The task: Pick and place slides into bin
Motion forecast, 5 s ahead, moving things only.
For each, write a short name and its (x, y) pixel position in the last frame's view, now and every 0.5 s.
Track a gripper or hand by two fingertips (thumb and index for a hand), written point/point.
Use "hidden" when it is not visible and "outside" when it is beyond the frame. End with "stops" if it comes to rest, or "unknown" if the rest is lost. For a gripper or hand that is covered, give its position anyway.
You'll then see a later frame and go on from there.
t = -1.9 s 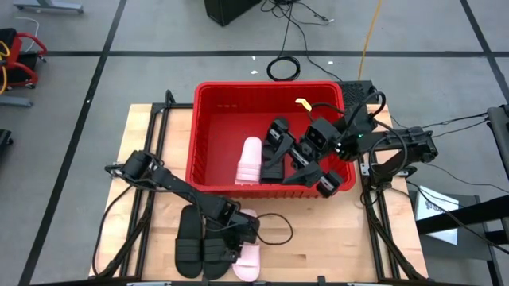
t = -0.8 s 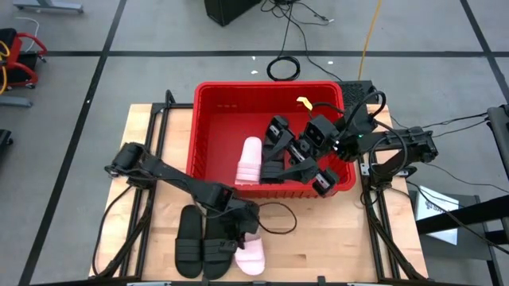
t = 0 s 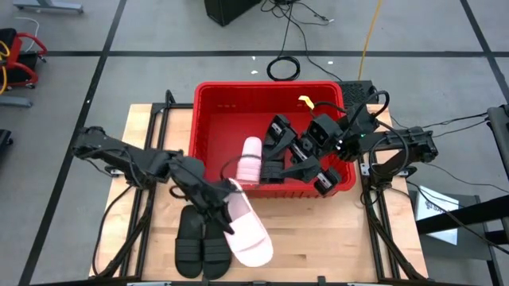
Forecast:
pink slide sandal: (245, 223) (235, 190) (224, 157) (214, 123) (227, 82) (236, 97) (248, 114) (244, 128) (243, 130) (247, 132) (250, 135)
left gripper: (231, 234)/(234, 228) (224, 201)/(226, 195) (216, 168)/(218, 162) (208, 135)/(211, 129) (222, 95)/(224, 90) (232, 108)/(235, 103) (243, 126)/(247, 121) (237, 137)/(241, 133) (236, 138)/(240, 134) (240, 141)/(244, 137) (243, 143)/(247, 140)
right gripper: (266, 158)/(280, 174) (260, 140)/(271, 154) (254, 121)/(262, 135) (248, 102)/(253, 115) (247, 98)/(251, 110) (245, 100)/(248, 113) (245, 110)/(250, 122) (244, 115)/(250, 127) (243, 120)/(249, 133) (242, 124)/(248, 136) (242, 126)/(248, 138)

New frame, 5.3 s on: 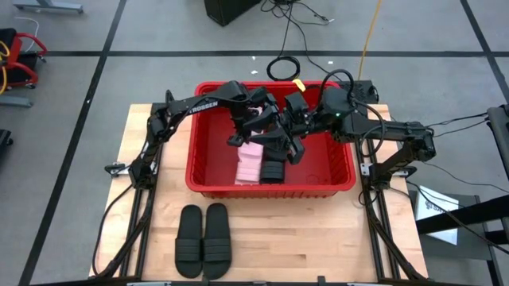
left gripper: (245, 144)/(250, 141) (243, 142)/(254, 138) (247, 132)/(264, 125) (238, 106)/(254, 91) (213, 92)/(225, 71) (203, 112)/(211, 91) (198, 139)/(202, 121) (185, 180)/(192, 164) (182, 215)/(196, 201) (180, 247)/(196, 232) (186, 262)/(199, 245)
right gripper: (243, 126)/(248, 139) (243, 126)/(248, 139) (245, 122)/(250, 136) (251, 116)/(258, 131) (250, 118)/(257, 133) (247, 118)/(253, 132) (245, 116)/(249, 130) (243, 123)/(248, 137) (242, 141)/(247, 155) (244, 156)/(251, 172) (243, 159)/(249, 173)
human hand: outside outside (229, 276)/(234, 284) (211, 273)/(217, 282) outside outside outside outside outside outside outside

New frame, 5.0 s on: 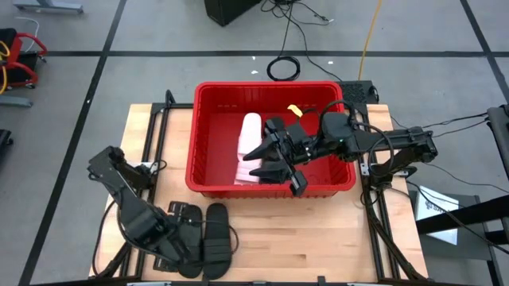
black slide sandal: (189, 241) (189, 241) (189, 242) (190, 245) (190, 248) (186, 251) (184, 251) (187, 237) (191, 203) (196, 158) (206, 134)
left gripper: (186, 262)/(199, 245) (183, 256)/(197, 242) (181, 251)/(195, 239) (181, 251)/(190, 242) (182, 252)/(188, 246) (180, 255)/(185, 249) (176, 257)/(181, 251) (176, 243)/(181, 237) (179, 210)/(184, 203) (185, 166)/(190, 160) (195, 141)/(200, 136)
right gripper: (243, 159)/(249, 173) (243, 159)/(249, 174) (243, 160)/(249, 174) (243, 160)/(249, 174) (243, 160)/(249, 174) (243, 160)/(248, 174) (242, 159)/(248, 173) (241, 155)/(247, 169) (241, 147)/(245, 161) (240, 136)/(243, 150) (241, 129)/(242, 143)

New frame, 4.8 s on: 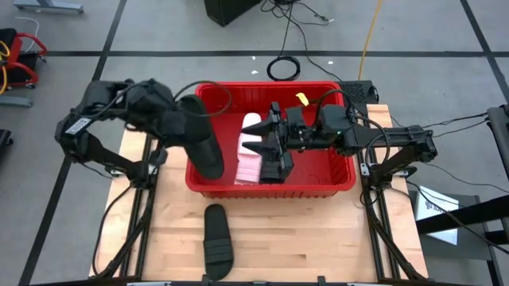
black slide sandal: (200, 137) (213, 129) (212, 140) (213, 150) (216, 158) (216, 160) stops
left gripper: (190, 145)/(195, 139) (204, 137)/(208, 131) (204, 148)/(208, 142) (205, 157)/(210, 152) (208, 162)/(213, 158) (208, 164)/(215, 160) (208, 166)/(217, 162) (211, 155)/(221, 149) (213, 141)/(225, 132) (206, 140)/(217, 123) (192, 159)/(196, 145)
right gripper: (240, 130)/(242, 144) (241, 128)/(242, 141) (241, 128)/(242, 141) (241, 127)/(242, 140) (241, 124)/(242, 137) (241, 123)/(241, 137) (241, 122)/(241, 136) (241, 122)/(241, 135) (241, 122)/(242, 135) (243, 118)/(243, 132) (245, 114)/(244, 130)

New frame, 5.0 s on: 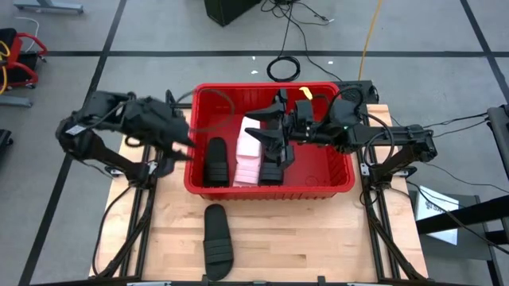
left gripper: (192, 159)/(196, 145) (193, 218)/(204, 207) (206, 232)/(218, 220) (205, 245)/(219, 232) (204, 239)/(218, 227) (202, 226)/(216, 216) (203, 227)/(217, 216) (205, 240)/(218, 228) (206, 246)/(219, 235) (207, 248)/(220, 238) (208, 252)/(218, 243)

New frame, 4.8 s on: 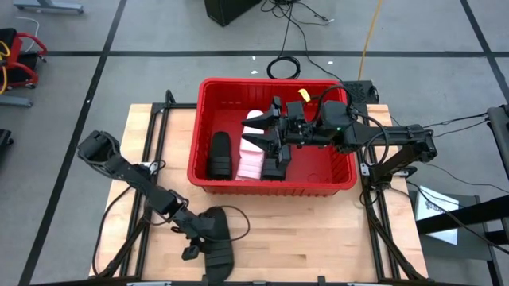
black slide sandal: (218, 245) (220, 247) (216, 253) (212, 257) (210, 212) (208, 168) (206, 124) (216, 116) (224, 126) (225, 128) (223, 131)
left gripper: (207, 250)/(220, 239) (209, 254)/(216, 248) (207, 258)/(212, 253) (200, 269)/(205, 263) (199, 225)/(204, 218) (197, 180)/(203, 174) (196, 135)/(201, 130) (208, 126)/(212, 122) (217, 133)/(222, 129) (218, 135)/(223, 131) (216, 138)/(220, 134)

